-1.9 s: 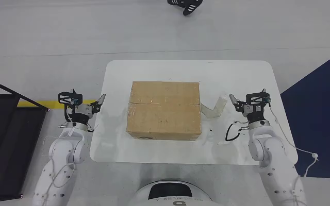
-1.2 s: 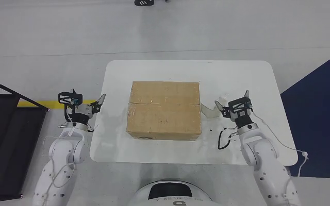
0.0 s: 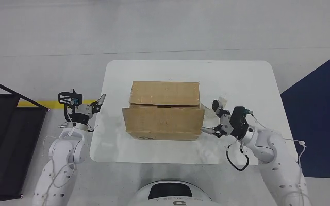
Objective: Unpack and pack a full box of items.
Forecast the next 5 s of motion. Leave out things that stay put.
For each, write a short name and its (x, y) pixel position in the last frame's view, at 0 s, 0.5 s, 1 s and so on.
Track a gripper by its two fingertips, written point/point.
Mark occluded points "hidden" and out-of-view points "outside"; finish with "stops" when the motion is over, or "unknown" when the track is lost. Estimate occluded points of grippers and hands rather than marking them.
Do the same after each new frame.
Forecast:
brown cardboard box: (164, 110) (164, 110) (164, 110) (164, 110) (164, 110) (164, 110) (164, 110) (164, 117) (163, 122) (163, 122) (164, 119)
robot's right gripper: (199, 129)/(212, 101) (204, 132)/(214, 103) (200, 113)/(221, 93) (198, 128)/(207, 100) (200, 122)/(217, 95) (198, 109)/(219, 88) (193, 116)/(210, 91) (190, 141)/(202, 108) (194, 121)/(217, 96) (194, 108)/(220, 87) (195, 94)/(225, 77)

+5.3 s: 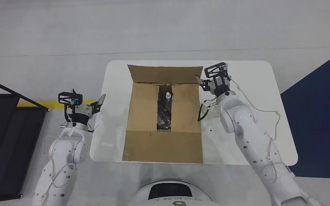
brown cardboard box: (164, 115) (164, 115) (164, 114) (164, 114) (164, 114) (164, 114) (164, 114) (164, 114) (168, 113) (173, 113) (173, 113)
robot's left gripper: (71, 90)/(105, 95) (71, 90)/(105, 95) (71, 90)/(105, 95) (76, 76)/(114, 89) (133, 78)/(153, 107) (155, 89)/(168, 117) (156, 75)/(174, 103) (160, 83)/(173, 111) (174, 69)/(194, 96) (191, 74)/(205, 102) (102, 64)/(140, 81)
robot's right gripper: (194, 77)/(225, 65) (191, 72)/(221, 62) (191, 73)/(222, 62) (192, 79)/(222, 67) (204, 93)/(233, 81) (208, 92)/(235, 82) (217, 90)/(244, 83) (214, 88)/(241, 81) (236, 85)/(261, 84) (271, 98)/(295, 99) (239, 80)/(274, 71)

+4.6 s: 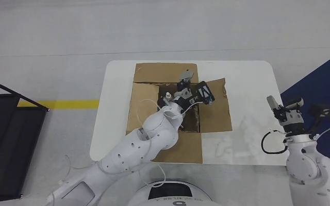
robot's left gripper: (186, 69)/(203, 96) (85, 70)/(125, 84) (69, 80)/(108, 89) (73, 81)/(111, 89) (73, 83)/(111, 90) (73, 83)/(111, 90) (44, 85)/(84, 85) (38, 90)/(78, 88) stops
robot's right gripper: (268, 96)/(294, 97) (227, 78)/(261, 67) (209, 77)/(243, 63) (171, 103)/(190, 75) (162, 115)/(170, 86) (144, 113)/(156, 81) (127, 119)/(136, 86) (116, 118)/(125, 86) (121, 112)/(138, 78) (134, 115)/(154, 86) (148, 112)/(170, 91)

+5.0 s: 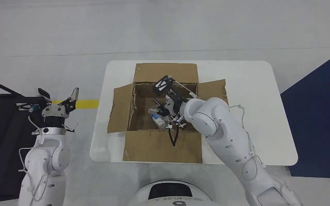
small white bottle: (169, 100) hidden hidden (169, 100) (167, 99) (165, 100) (166, 99) (171, 90) (206, 93) (255, 101) (250, 106)
robot's right gripper: (148, 112)/(170, 91) (149, 108)/(165, 97) (152, 109)/(173, 96) (156, 104)/(180, 91) (158, 99)/(175, 91) (165, 95)/(167, 94) (166, 96)/(168, 95) (172, 89)/(174, 88) (215, 83)/(218, 82) (266, 109)/(269, 109) (249, 115)/(252, 115)

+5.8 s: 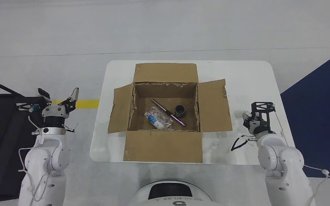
robot's right gripper: (247, 113)/(249, 114) (246, 112)/(248, 112) (241, 111)/(252, 112) (244, 105)/(260, 106) (213, 85)/(243, 75) (211, 88)/(248, 75) (170, 103)/(197, 69) (150, 137)/(167, 98) (150, 135)/(168, 97) (163, 125)/(174, 106) (173, 116)/(187, 100)

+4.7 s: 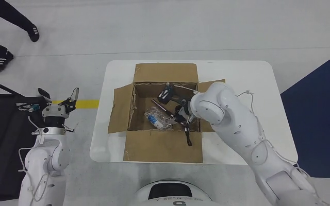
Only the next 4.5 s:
small dark jar: (180, 111) (180, 111) (180, 111) (180, 111) (177, 108) (177, 102) (187, 95) (197, 88) (230, 76) (269, 93)
robot's right gripper: (169, 123)/(183, 103) (176, 112)/(185, 101) (178, 109)/(187, 100) (180, 109)/(186, 101) (180, 107)/(181, 106) (178, 96)/(179, 96) (203, 83)/(203, 83) (203, 83)/(203, 83) (238, 73)/(239, 73) (277, 93)/(277, 93)

